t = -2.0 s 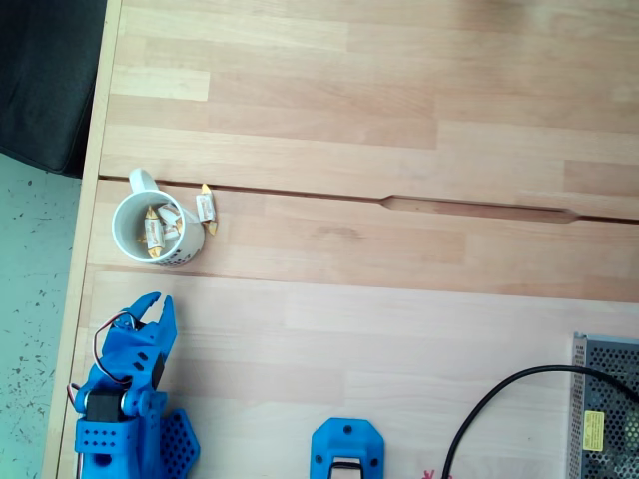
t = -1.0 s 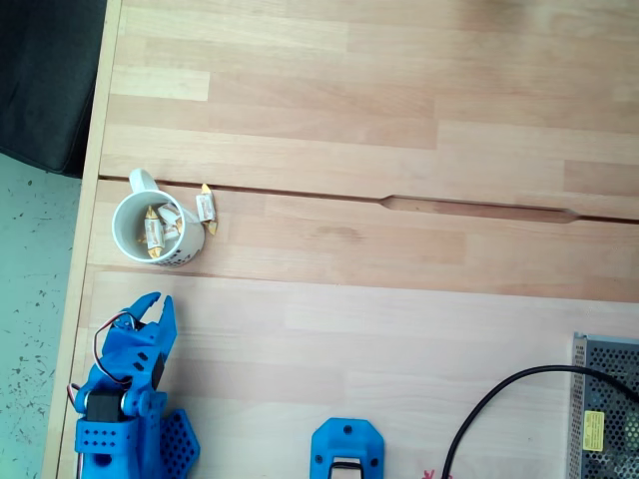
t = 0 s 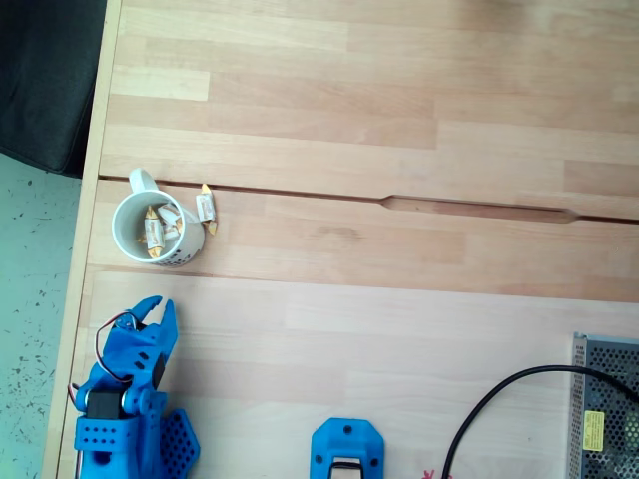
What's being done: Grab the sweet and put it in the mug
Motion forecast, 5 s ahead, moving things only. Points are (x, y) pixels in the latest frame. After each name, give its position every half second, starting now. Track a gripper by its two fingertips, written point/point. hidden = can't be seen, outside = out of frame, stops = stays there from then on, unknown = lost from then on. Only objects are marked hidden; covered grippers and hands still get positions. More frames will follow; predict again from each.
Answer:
white mug: (157, 224) (157, 224) (157, 224) (157, 224) (157, 224) (157, 224) (156, 224) (154, 225) (151, 226) (147, 229) (144, 232)
gripper: (169, 299)/(165, 297) (145, 266)/(140, 265) (148, 239)/(144, 237) (203, 217)/(200, 214) (222, 223)/(219, 220) (225, 211)/(222, 208) (232, 200)/(228, 198) (212, 192)/(208, 189) (210, 192)/(207, 189) (198, 198)/(195, 196) (190, 195)/(187, 193)

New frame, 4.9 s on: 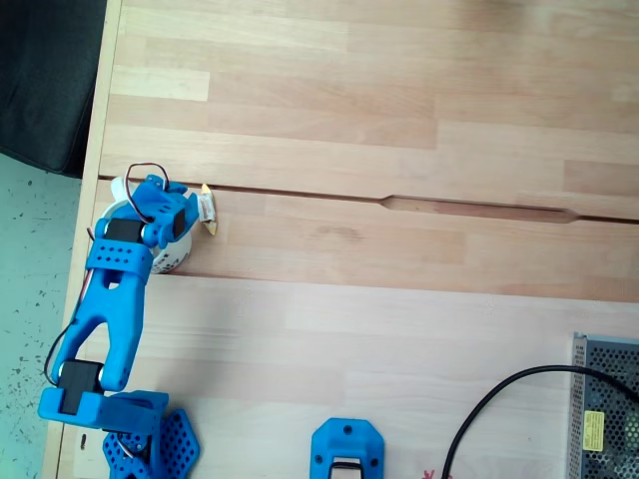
gripper: (191, 200)/(188, 197) (196, 186)/(193, 184) (193, 180)/(190, 178) (198, 190)/(195, 187) (199, 190)/(183, 176) (216, 191)/(197, 182) (220, 220)/(200, 213) (221, 220)/(201, 213) (226, 209)/(207, 202) (226, 211)/(207, 204) (226, 211)/(217, 208)

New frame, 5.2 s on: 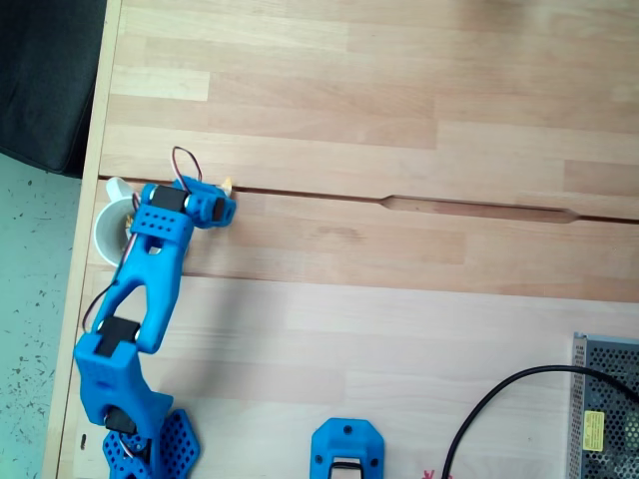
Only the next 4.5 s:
white and gold wrapped sweet: (218, 203) (196, 191) (170, 205) (144, 220) (140, 227) (144, 232) (148, 237) stops
gripper: (226, 204)/(217, 201) (199, 190)/(190, 184) (152, 218)/(142, 213) (142, 228)/(131, 223) (140, 232)/(121, 224) (129, 278)/(125, 277) (151, 316)/(147, 315) (167, 309)/(163, 308) stops

